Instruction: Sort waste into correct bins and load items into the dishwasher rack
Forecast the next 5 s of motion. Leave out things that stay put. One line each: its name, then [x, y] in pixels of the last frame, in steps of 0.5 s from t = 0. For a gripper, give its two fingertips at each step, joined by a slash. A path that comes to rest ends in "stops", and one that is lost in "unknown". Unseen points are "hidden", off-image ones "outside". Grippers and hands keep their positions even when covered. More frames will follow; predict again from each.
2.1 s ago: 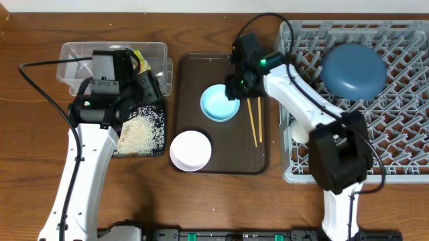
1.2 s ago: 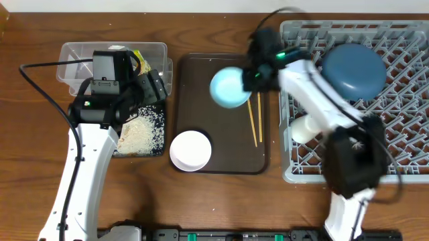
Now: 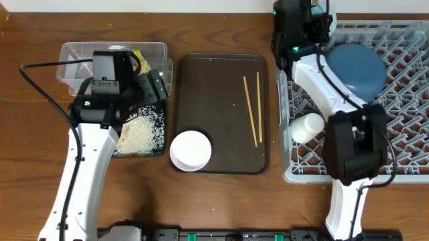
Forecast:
light blue bowl: [320, 20] [315, 28] [307, 29] [301, 39] [299, 49] [298, 52] [298, 52] [298, 52] [298, 52] hidden [298, 52]
pale pink bowl: [190, 151] [190, 151] [190, 151] [190, 151] [190, 151] [190, 151] [190, 151] [191, 148] [194, 143] hidden [336, 66]
robot's right gripper: [330, 20]/[330, 20] [329, 23]/[329, 23] [315, 25]/[319, 24] [294, 28]/[315, 21] [277, 30]/[298, 23] [219, 92]/[239, 81] [193, 127]/[207, 120] [206, 142]/[211, 140] [222, 132]/[222, 132] [316, 62]/[316, 62] [345, 62]/[345, 62]

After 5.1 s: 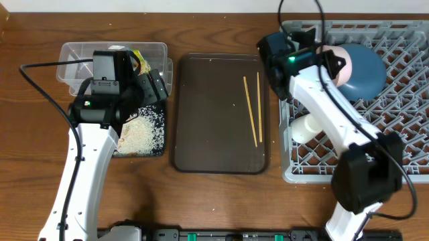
pale pink bowl: [336, 66] [326, 72] [312, 82] [304, 88] hidden [302, 88] stops
wooden chopstick: [250, 111] [250, 111] [250, 111] [250, 111] [250, 111] [250, 111] [250, 111] [249, 113] [274, 88] [298, 86] [322, 98]
robot's right gripper: [343, 62]/[343, 62] [331, 66]/[331, 66] [306, 76]/[321, 65] [287, 73]/[306, 60] [245, 68]/[267, 61] [236, 98]/[246, 95] [243, 111]/[252, 108] [249, 112]/[249, 112] [257, 86]/[257, 86] [348, 76]/[348, 76] [376, 106]/[376, 106]

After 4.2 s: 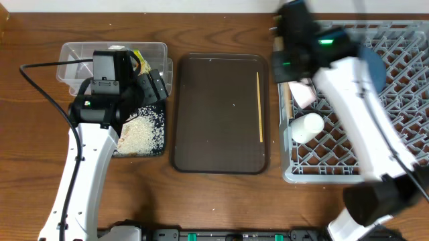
wooden chopstick: [284, 78] [308, 91] [332, 103] [356, 116] [356, 120] stops
wooden chopstick: [259, 107] [259, 107] [259, 107] [259, 107] [259, 107] [259, 107] [259, 107] [259, 107] [259, 107] [258, 104] [255, 82]
robot's right gripper: [292, 70]/[292, 70] [374, 85]/[374, 85] [366, 110]/[366, 110] [358, 101]/[363, 117] [307, 69]/[336, 85] [249, 94]/[273, 94] [248, 106]/[267, 104] [248, 113]/[261, 111] [254, 115]/[264, 115] [260, 116]/[260, 116] [257, 85]/[257, 85]

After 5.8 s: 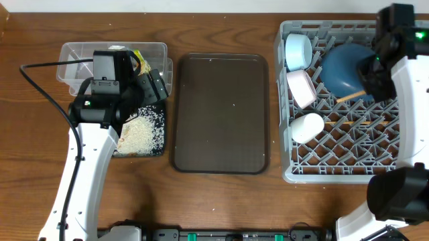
wooden chopstick: [373, 89] [367, 114] [359, 123] [351, 131] [344, 139] stops
robot's right gripper: [372, 91]/[372, 91] [365, 119]/[365, 119] [362, 113]/[362, 119] [349, 94]/[356, 101] [338, 91]/[377, 100] [360, 139]/[412, 144] [340, 111]/[387, 109] [307, 135]/[343, 130] [307, 139]/[343, 134] stops

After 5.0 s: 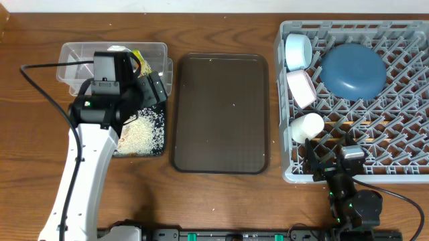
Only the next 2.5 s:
robot's left gripper: [134, 93]/[164, 84] [127, 104]/[160, 104] [131, 138]/[163, 139] [128, 137]/[160, 138] stops

